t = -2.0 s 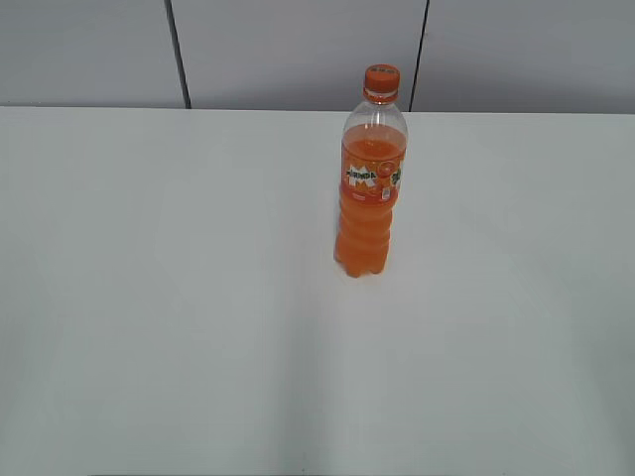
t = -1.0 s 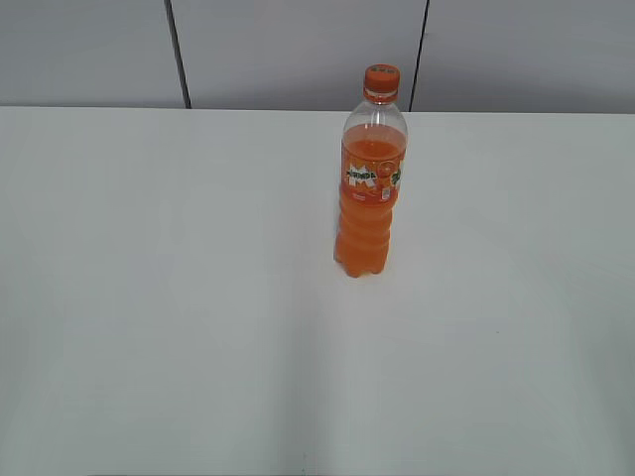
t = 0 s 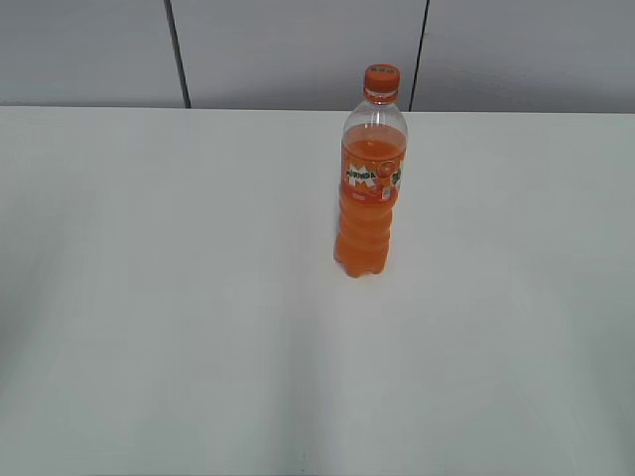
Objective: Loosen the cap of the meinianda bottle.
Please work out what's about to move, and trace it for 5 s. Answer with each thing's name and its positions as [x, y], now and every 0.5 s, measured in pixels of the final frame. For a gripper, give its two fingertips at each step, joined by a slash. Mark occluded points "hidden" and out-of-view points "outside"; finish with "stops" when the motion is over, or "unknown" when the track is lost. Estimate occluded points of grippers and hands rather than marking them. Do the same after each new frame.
orange Mirinda soda bottle: [370, 178] [370, 178] [370, 178] [370, 178] [370, 178] [370, 178] [371, 178] [372, 177] [373, 177] [375, 180] [390, 201]
orange bottle cap: [382, 78] [382, 78] [382, 78] [382, 78] [382, 78] [382, 78] [383, 78] [383, 77] [384, 76] [386, 81] [404, 101]
robot's left gripper: outside outside outside [68, 96]/[102, 110] [211, 146]/[220, 170] [300, 170]/[308, 204] [356, 189]/[364, 224] [368, 194]/[380, 229] [373, 195]/[383, 221] [375, 199]/[384, 224] [395, 223]/[399, 252]

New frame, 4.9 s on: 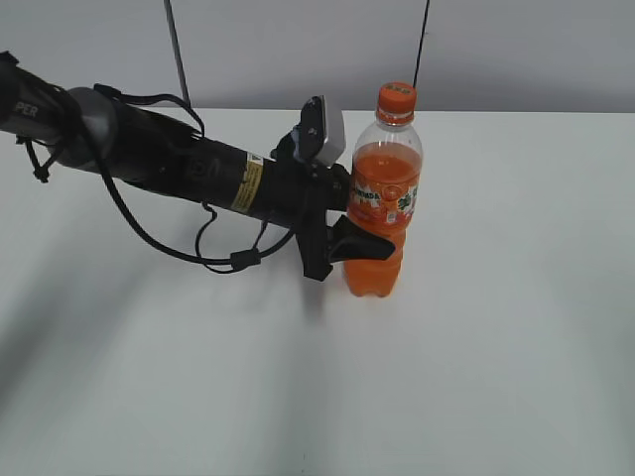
orange Mirinda soda bottle: [384, 197] [407, 214] [416, 219] [417, 219] [417, 219] [417, 219] [417, 219] [417, 220] [416, 220] [416, 221] [410, 222]
orange bottle cap: [397, 97] [427, 113] [438, 116] [438, 115] [437, 116] [437, 116] [437, 118] [436, 119] [435, 121] [435, 123] [421, 125]
robot's left gripper: [386, 218]/[391, 245] [414, 238]/[418, 268] [416, 240]/[421, 269] [416, 240]/[420, 270] [416, 240]/[420, 270] [416, 240]/[420, 270] [415, 242]/[419, 272] [415, 243]/[418, 273] [415, 243]/[418, 273] [414, 243]/[418, 274] [413, 247]/[414, 278]
robot's right gripper: outside outside outside [592, 27]/outside [428, 93]/[475, 81] [419, 122]/[462, 111] [419, 124]/[459, 113] [425, 123]/[453, 115] [430, 128]/[447, 110] [442, 132]/[435, 106] [431, 138]/[410, 112]

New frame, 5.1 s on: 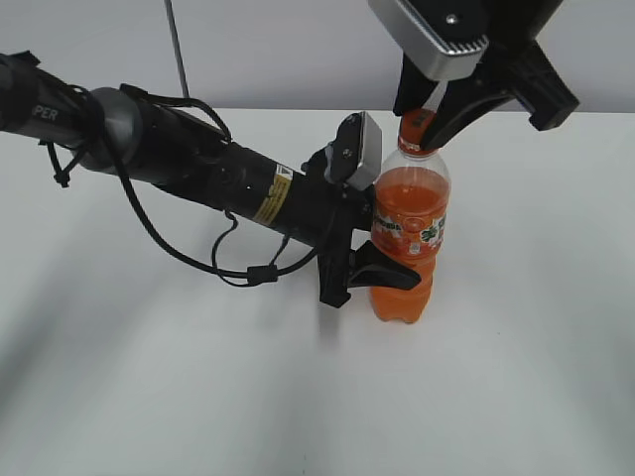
orange bottle cap: [419, 126] [429, 125] hidden hidden hidden hidden [595, 205] [542, 251] [535, 260] [525, 264] [520, 265]
robot's left gripper: [413, 247]/[414, 278] [413, 246]/[414, 278] [413, 247]/[415, 278] [413, 247]/[414, 278] [413, 246]/[415, 277] [413, 246]/[415, 277] [413, 246]/[415, 277] [413, 246]/[415, 277] [413, 246]/[415, 277] [413, 246]/[415, 277] [405, 246]/[408, 290]
robot's right gripper: [428, 138]/[406, 113] [444, 132]/[420, 107] [450, 103]/[426, 77] [509, 14]/outside outside outside [569, 210]/[595, 207] [532, 251]/[555, 250] [523, 263]/[545, 262] [510, 267]/[557, 267] [510, 267]/[557, 267]

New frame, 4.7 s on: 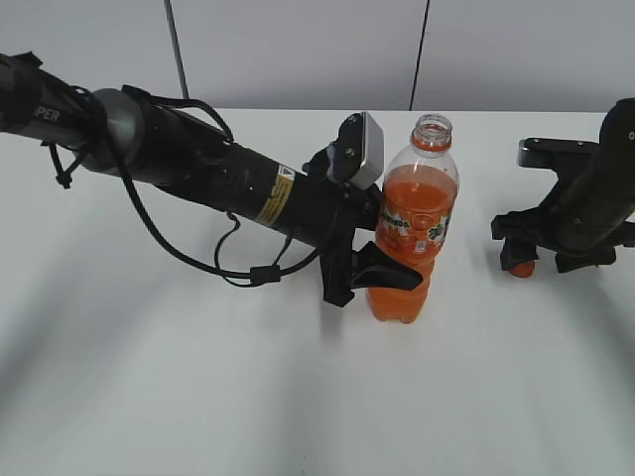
robot's left gripper: [413, 245]/[415, 278] [393, 240]/[396, 283] [339, 197]/[342, 235] [196, 100]/[229, 129] [88, 130]/[128, 152] [52, 87]/[93, 100] [28, 57]/[73, 68] outside outside outside outside
robot's right gripper: [510, 267]/[558, 267] [510, 264]/[558, 264] [518, 195]/[567, 193] [542, 114]/[593, 104] [564, 76]/[617, 62] [578, 76]/outside [616, 29]/outside outside outside outside outside

